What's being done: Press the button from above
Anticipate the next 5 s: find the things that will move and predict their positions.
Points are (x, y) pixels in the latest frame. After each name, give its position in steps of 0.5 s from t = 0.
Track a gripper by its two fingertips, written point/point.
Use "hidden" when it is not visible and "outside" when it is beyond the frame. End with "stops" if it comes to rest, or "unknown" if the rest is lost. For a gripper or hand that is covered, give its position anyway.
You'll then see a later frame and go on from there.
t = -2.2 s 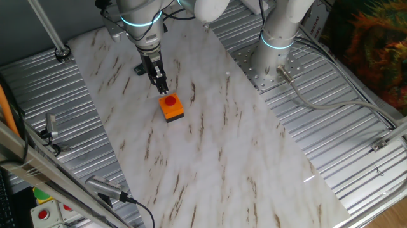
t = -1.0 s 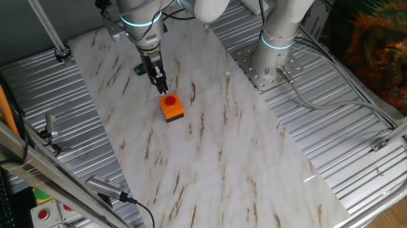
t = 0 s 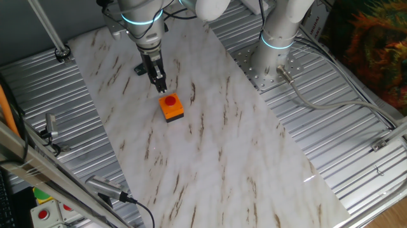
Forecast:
gripper: (162, 93)/(152, 75) (160, 90)/(155, 81) (158, 85)/(158, 85) (158, 83)/(158, 83) (159, 75)/(159, 75) (161, 80)/(159, 76) (161, 85)/(160, 82) (161, 86)/(160, 82) (162, 85)/(160, 81) (162, 85)/(160, 82) (162, 101)/(161, 99)

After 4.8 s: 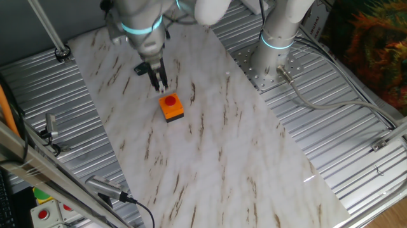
gripper: (162, 91)/(161, 87) (161, 114)/(161, 114) (162, 113)/(162, 113) (163, 103)/(163, 103) stops

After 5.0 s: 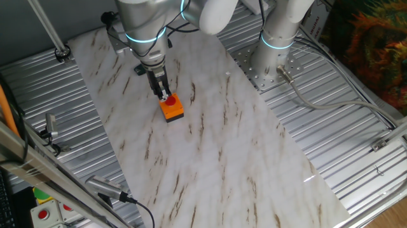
gripper: (163, 100)/(163, 100) (165, 96)/(165, 96) (168, 98)/(168, 98) (170, 99)/(170, 99) (171, 99)/(171, 99) (173, 100)/(173, 100) (173, 100)/(173, 100) (173, 100)/(173, 100) (173, 100)/(173, 100) (170, 102)/(170, 102) (167, 98)/(167, 98)

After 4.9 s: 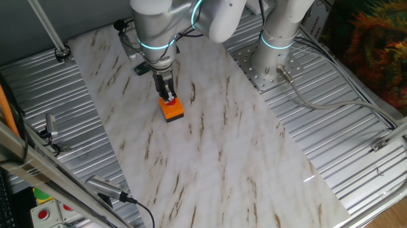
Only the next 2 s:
gripper: (167, 101)/(167, 101) (166, 97)/(166, 97) (165, 91)/(165, 91) (166, 85)/(166, 85) (168, 82)/(168, 82)

